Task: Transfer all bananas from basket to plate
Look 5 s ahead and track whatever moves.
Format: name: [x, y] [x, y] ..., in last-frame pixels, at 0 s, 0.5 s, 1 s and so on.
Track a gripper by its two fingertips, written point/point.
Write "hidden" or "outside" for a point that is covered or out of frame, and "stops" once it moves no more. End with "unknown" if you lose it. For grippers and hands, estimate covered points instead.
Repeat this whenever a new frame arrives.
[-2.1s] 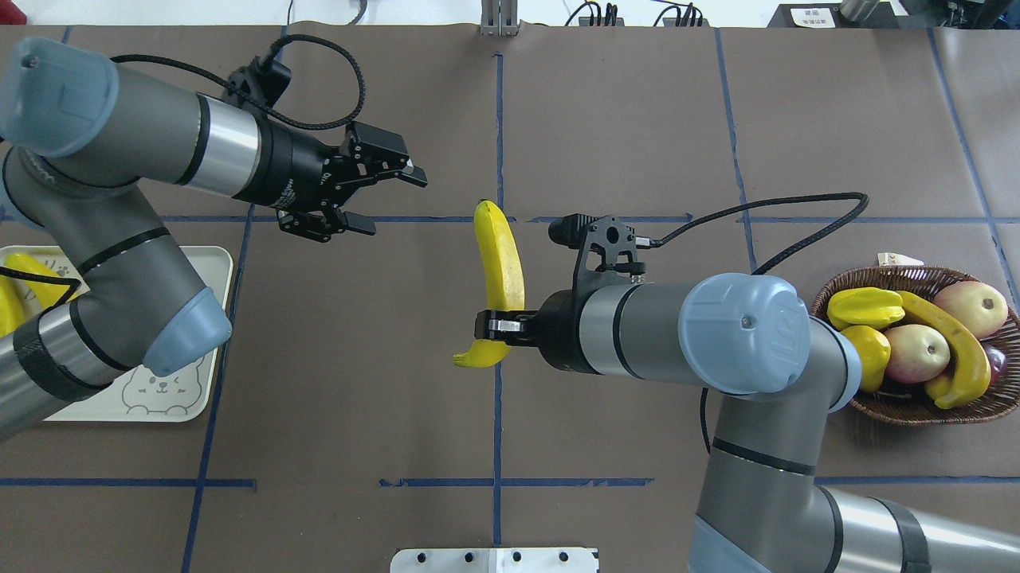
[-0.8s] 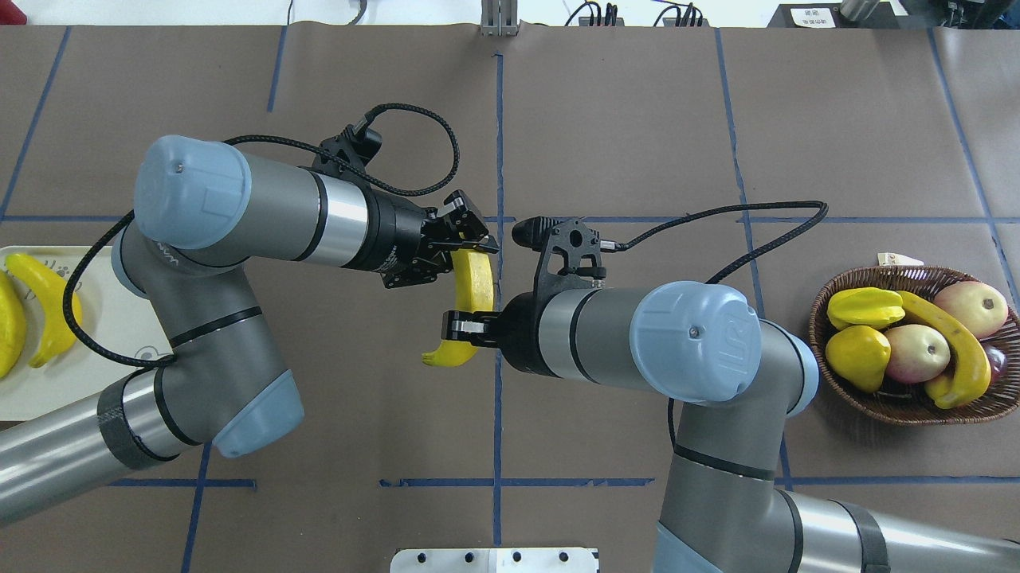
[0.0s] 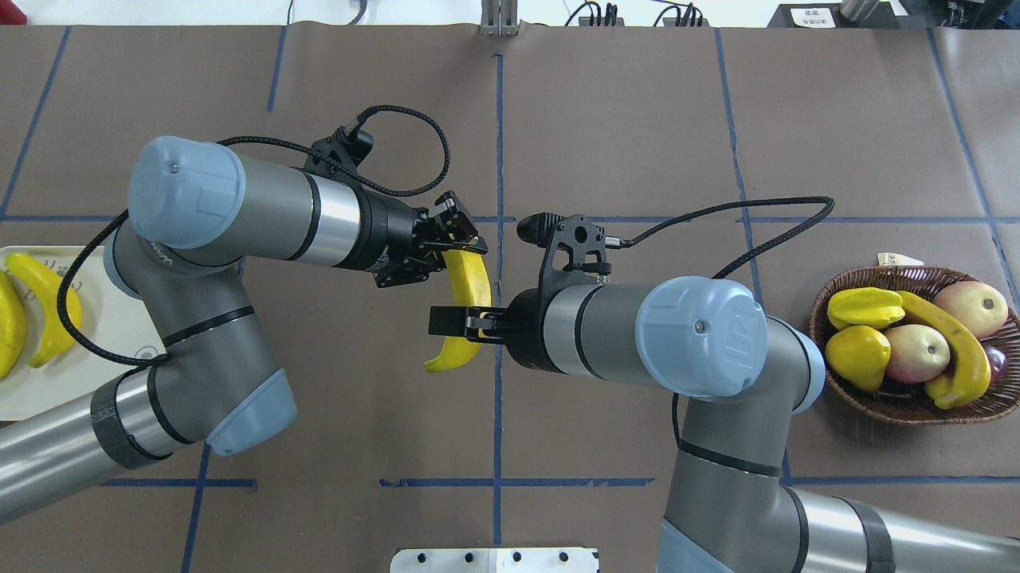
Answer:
yellow banana: [469, 298] [404, 289] [307, 297] [205, 307] [103, 317] [80, 317] [84, 309] stops
robot's left gripper: [467, 264]/[484, 249] [411, 256]/[427, 242] [293, 251]/[308, 238] [178, 269]/[194, 256] [91, 289]/[110, 278] [68, 285]/[87, 274] [53, 278]/[89, 257] [26, 266]/[84, 237] [33, 263]/[92, 237] [41, 258]/[99, 232] [49, 255]/[107, 231]
robot's right gripper: [435, 323]/[499, 329] [485, 317]/[548, 325] [581, 281]/[641, 289] [657, 282]/[719, 280] [737, 287]/[802, 273] [794, 284]/[857, 263] [800, 281]/[863, 261] [818, 285]/[881, 264] [883, 302]/[945, 277] [936, 333]/[995, 309] [976, 349]/outside

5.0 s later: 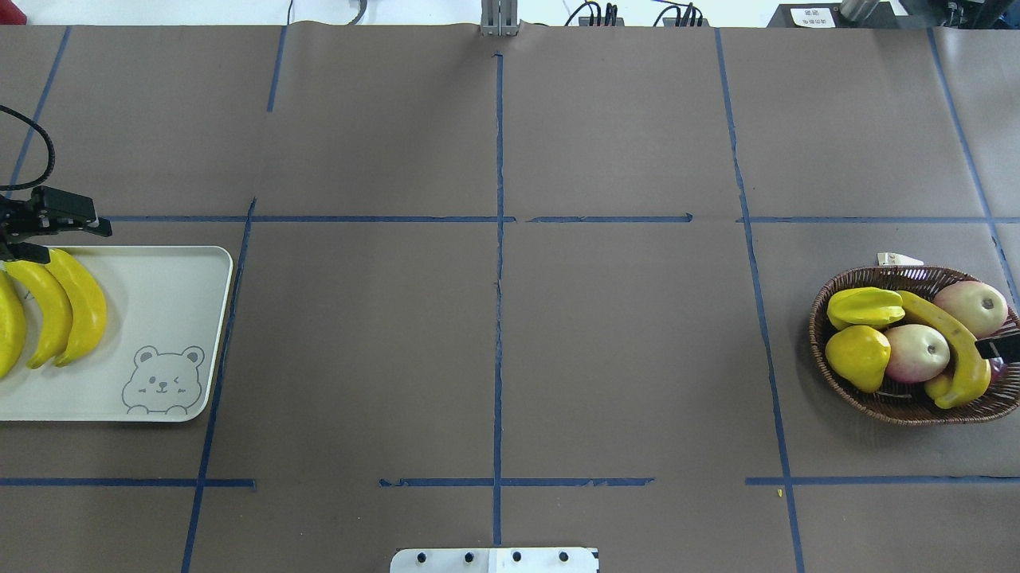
robot's right gripper: [976, 349]/outside [1001, 348]/outside [1010, 344]/outside [998, 349]/outside [977, 362]/outside [953, 371]/[1017, 367] [951, 369]/[1018, 364] [955, 374]/outside [942, 373]/[1011, 367] [948, 383]/[1016, 375] [953, 397]/[1015, 387]

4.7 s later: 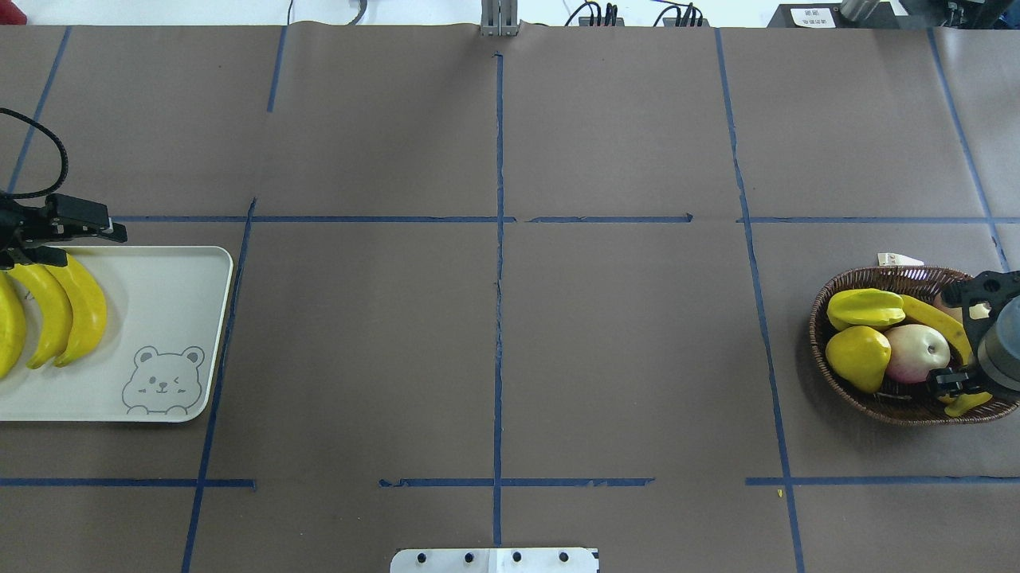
yellow banana: [958, 344] [953, 341] [949, 339] [947, 335] [955, 302] [912, 252] [826, 229] [731, 225] [646, 227] [596, 236] [536, 241]
robot's left gripper: [66, 258]/[123, 236] [69, 261]/[125, 239] [71, 264]/[127, 242] [73, 265]/[129, 244] [74, 267]/[131, 246] [76, 267]/[132, 246] [82, 268]/[139, 247] [123, 253]/[177, 232] [213, 222]/[267, 186] [295, 218]/[355, 173] [372, 223]/[429, 170]
robot's right gripper: [949, 390]/[1017, 381] [960, 396]/[1003, 388] [955, 389]/[991, 382] [973, 373]/[1010, 367] [975, 330]/[1014, 326] [935, 295]/[975, 289] [850, 275]/[887, 270] [741, 261]/[774, 263] [649, 280]/[680, 282] [592, 290]/[624, 291] [529, 297]/[561, 299]

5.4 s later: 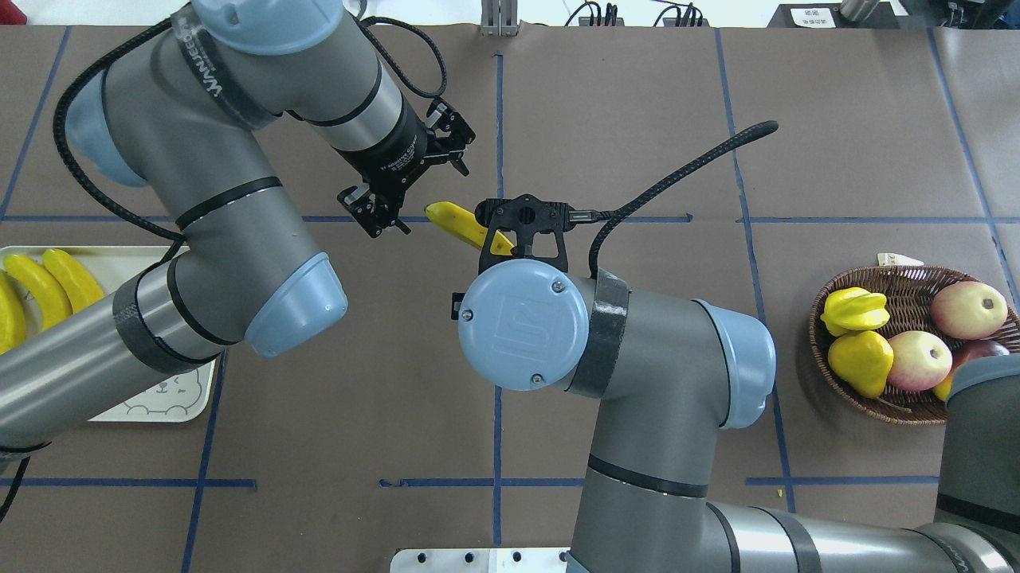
yellow banana: [486, 250] [482, 250] [480, 250] [480, 250] [474, 257] [454, 278] [377, 285] [235, 294] [156, 311] [122, 321] [120, 320]
robot's left gripper: [407, 227]/[460, 175] [415, 242]/[467, 190] [422, 251]/[470, 202] [438, 244]/[466, 213] [444, 240]/[462, 220] [418, 245]/[437, 226] [311, 248]/[332, 233] [184, 254]/[207, 242] [120, 270]/[144, 261] [104, 284]/[126, 275] [60, 269]/[116, 251]
robot's right gripper: [503, 306]/[535, 308] [495, 307]/[527, 309] [494, 307]/[527, 309] [494, 307]/[526, 308] [479, 307]/[537, 309] [481, 296]/[560, 301] [531, 280]/[609, 282] [619, 266]/[693, 259] [673, 263]/[745, 251] [683, 265]/[754, 251] [699, 254]/[770, 239]

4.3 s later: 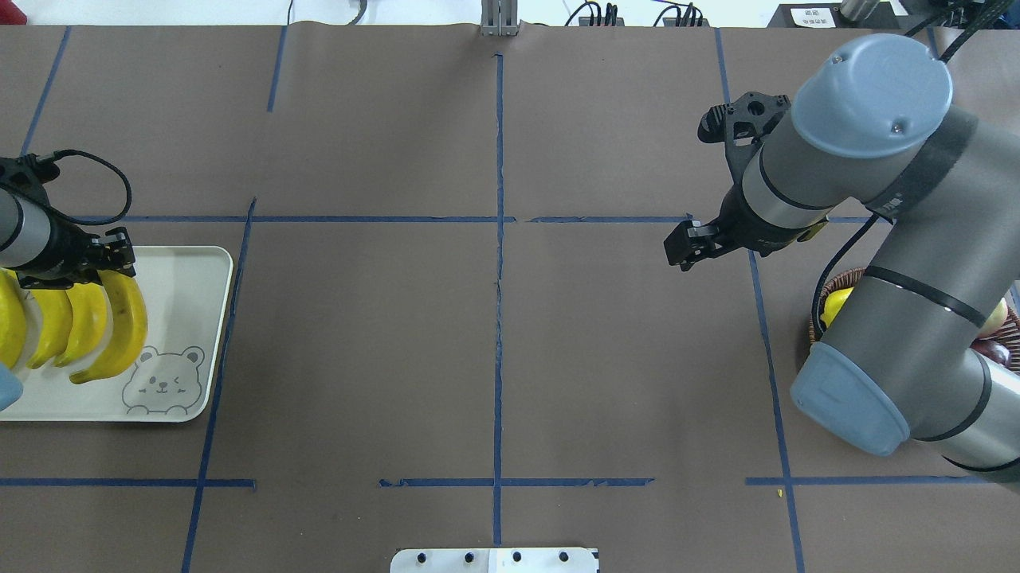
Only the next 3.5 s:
robot's left gripper: [108, 280]/[130, 271] [89, 281]/[125, 268] [3, 246]/[66, 235] outside outside outside outside outside
robot's right gripper: [682, 265]/[754, 251] [685, 262]/[756, 249] [772, 237]/[840, 216] [957, 237]/[1018, 206] outside outside outside outside

